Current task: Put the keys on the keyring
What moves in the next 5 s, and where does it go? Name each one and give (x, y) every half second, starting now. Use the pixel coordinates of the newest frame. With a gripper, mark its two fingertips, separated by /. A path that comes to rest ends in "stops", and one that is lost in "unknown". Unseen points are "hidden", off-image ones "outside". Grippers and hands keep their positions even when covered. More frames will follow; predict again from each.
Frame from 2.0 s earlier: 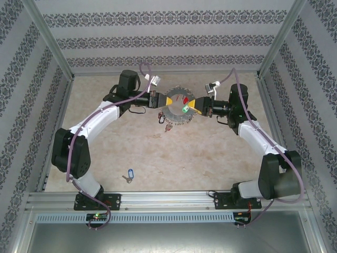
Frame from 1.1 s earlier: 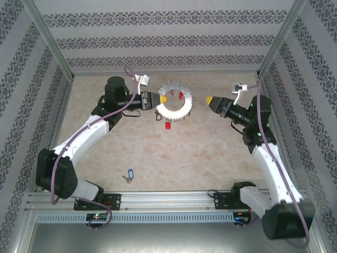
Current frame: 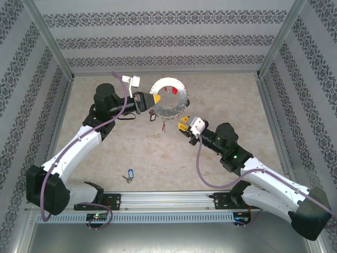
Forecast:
large metal keyring disc with tagged keys: (169, 98) (169, 97) (168, 97) (168, 97) (167, 97) (167, 97) (167, 97) (166, 97) (165, 100) (180, 119) (177, 138)
key with green tag: (188, 103) (187, 104) (186, 105) hidden hidden hidden hidden hidden hidden hidden (163, 132)
robot's left gripper: (159, 97)/(159, 97) (159, 97)/(159, 97) (158, 96)/(158, 96) (157, 96)/(158, 97) (157, 97)/(158, 97) (157, 96)/(158, 97) (157, 96)/(157, 97) (156, 97)/(157, 97) (155, 100)/(156, 99) (152, 116)/(158, 112) (151, 112)/(157, 112)
robot's right gripper: (178, 123)/(180, 120) (176, 121)/(179, 117) (176, 119)/(177, 117) (174, 118)/(176, 116) (172, 120)/(174, 117) (172, 119)/(175, 116) (174, 117)/(176, 115) (175, 115)/(175, 115) (176, 118)/(176, 117) (186, 116)/(186, 115) (185, 131)/(185, 131)

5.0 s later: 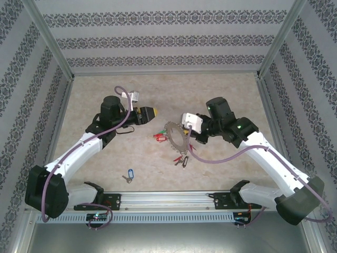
large metal keyring disc with tagged keys: (177, 138) (176, 146) (177, 145) (176, 147) (177, 144) (178, 141) (177, 140) (174, 143) (172, 145) (172, 147) (171, 149)
key with green tag: (163, 132) hidden hidden hidden hidden hidden hidden hidden hidden hidden (172, 144)
robot's left gripper: (151, 112)/(157, 112) (164, 123)/(167, 135) (171, 130)/(173, 144) (172, 131)/(173, 137) (173, 133)/(173, 133) (169, 126)/(173, 133) (165, 129)/(168, 135) (165, 130)/(168, 137) (167, 132)/(168, 141) (170, 135)/(171, 143) (171, 139)/(171, 141)
robot's right gripper: (185, 131)/(185, 131) (179, 139)/(179, 138) (178, 138)/(178, 138) (178, 138)/(178, 138) (179, 140)/(179, 139) (180, 139)/(180, 139) (176, 137)/(176, 136) (176, 135)/(176, 135) (175, 138)/(175, 138) (174, 139)/(174, 138) (173, 140)/(173, 140)

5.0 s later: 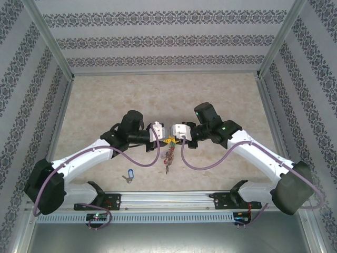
large metal keyring disc with tagged keys: (171, 149) (172, 149) (172, 147) (172, 147) (173, 147) (172, 147) (172, 147) (172, 147) (172, 146) (167, 136) (153, 118)
robot's left gripper: (171, 139)/(171, 141) (172, 140)/(172, 140) (172, 140)/(172, 140) (172, 139)/(172, 139) (172, 137)/(172, 140) (172, 137)/(172, 141) (172, 139)/(172, 140) (171, 139)/(172, 141) (171, 139)/(171, 140) (166, 127)/(166, 128) (150, 106)/(150, 107)
robot's right gripper: (173, 140)/(173, 140) (174, 141)/(174, 140) (176, 142)/(176, 139) (175, 138)/(175, 138) (176, 139)/(176, 139) (175, 140)/(175, 139) (175, 140)/(175, 140) (175, 140)/(175, 140) (175, 140)/(175, 139) (178, 135)/(179, 130) (155, 156)/(156, 153)

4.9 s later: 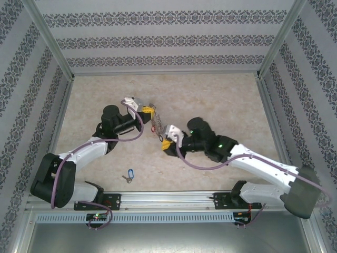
large metal keyring disc with tagged keys: (156, 120) (139, 109) (132, 106) (128, 106) (129, 107) (131, 109) (145, 123) (144, 138) (147, 143) (150, 146) (151, 147)
key with blue tag: (129, 176) (129, 176) hidden hidden hidden (176, 163) (179, 161) stops
robot's left gripper: (154, 110)/(154, 111) (136, 98)/(136, 98) (124, 93)/(124, 93) (122, 94)/(123, 94) (122, 95)/(123, 95) (125, 99)/(125, 99) (140, 111)/(141, 112) (143, 129)/(144, 130) (142, 134)/(142, 135) (148, 138)/(148, 138) (149, 140)/(149, 140)
robot's right gripper: (162, 148)/(163, 145) (136, 172)/(136, 168) (125, 175)/(125, 173) (125, 179)/(125, 177) (138, 174)/(138, 172) (168, 161)/(169, 160) (187, 147)/(189, 147) (170, 155)/(171, 155) (172, 161)/(174, 161) (177, 158)/(181, 157) (175, 161)/(178, 161)

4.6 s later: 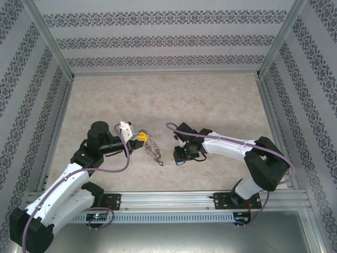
robot's right gripper: (177, 159)/(182, 158) (175, 161)/(177, 161) (174, 158)/(175, 158) (173, 160)/(175, 160) (172, 160)/(173, 160) (175, 156)/(176, 156) (186, 155)/(186, 155) (183, 153)/(184, 153) stops

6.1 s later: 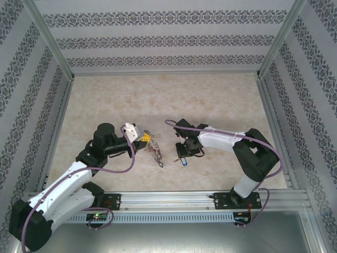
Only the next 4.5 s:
large metal keyring disc with tagged keys: (153, 146) (153, 146) (153, 146) (153, 145) (153, 145) (155, 145) (162, 148) (166, 149) (167, 148) (168, 147)
key with blue tag: (182, 161) (181, 161) (180, 161) (180, 160) (180, 160) (182, 150) (183, 146) (178, 146) (172, 145) (170, 143)
robot's left gripper: (151, 138)/(151, 139) (150, 138)/(150, 138) (150, 138)/(151, 138) (150, 138)/(151, 138) (150, 138)/(151, 138) (152, 139)/(152, 139) (161, 139)/(161, 140) (166, 141)/(166, 141) stops
robot's right gripper: (181, 156)/(183, 155) (181, 155)/(182, 155) (180, 155)/(183, 155) (181, 155)/(182, 155) (182, 155)/(182, 154) (179, 143)/(179, 143) (182, 143)/(182, 143) (177, 143)/(177, 143) (171, 141)/(171, 141) (169, 140)/(169, 140)

